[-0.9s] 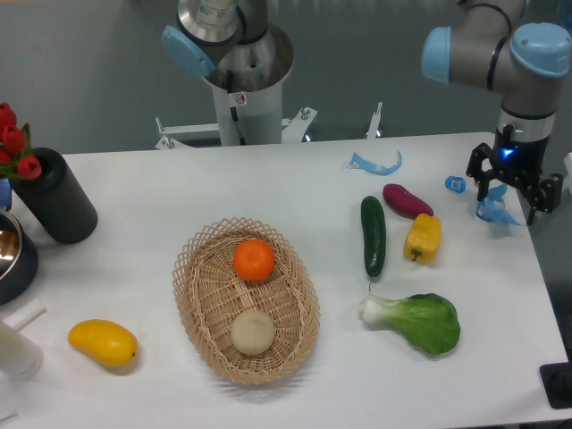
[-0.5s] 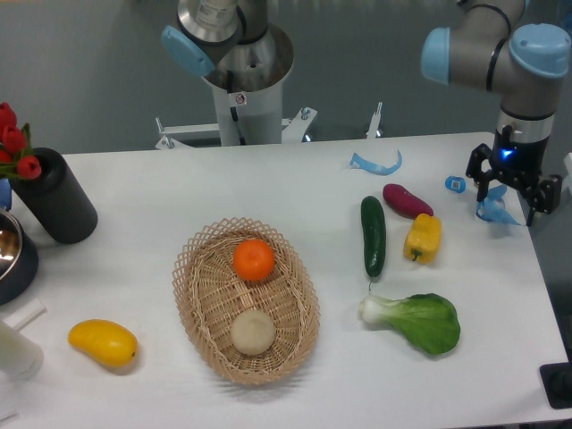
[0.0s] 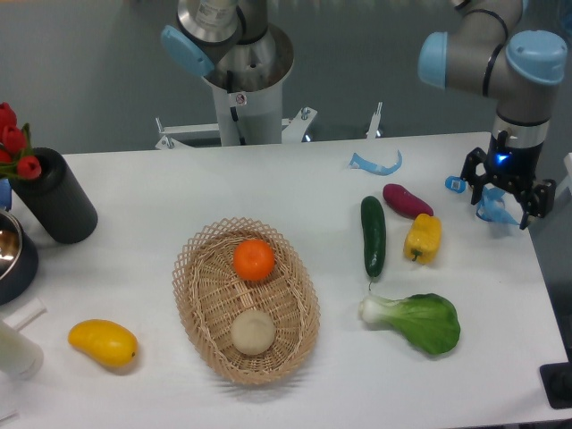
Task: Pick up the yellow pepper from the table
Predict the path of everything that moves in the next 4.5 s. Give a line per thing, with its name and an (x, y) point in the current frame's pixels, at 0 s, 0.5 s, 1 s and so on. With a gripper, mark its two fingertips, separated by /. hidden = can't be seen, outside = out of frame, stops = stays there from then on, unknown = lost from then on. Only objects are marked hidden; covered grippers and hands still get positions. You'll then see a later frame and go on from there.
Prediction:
yellow bell pepper: (423, 239) (423, 239) (423, 239) (423, 239) (423, 239) (423, 239) (431, 241) (447, 252) (481, 260) (509, 256)
gripper: (524, 221)/(479, 199) (505, 226)/(462, 204) (484, 237)/(437, 221) (465, 238)/(419, 223) (454, 239)/(409, 223) (448, 240)/(406, 224) (442, 239)/(423, 232) (461, 251)/(440, 245) (497, 257)/(471, 251) (530, 246)/(499, 243)

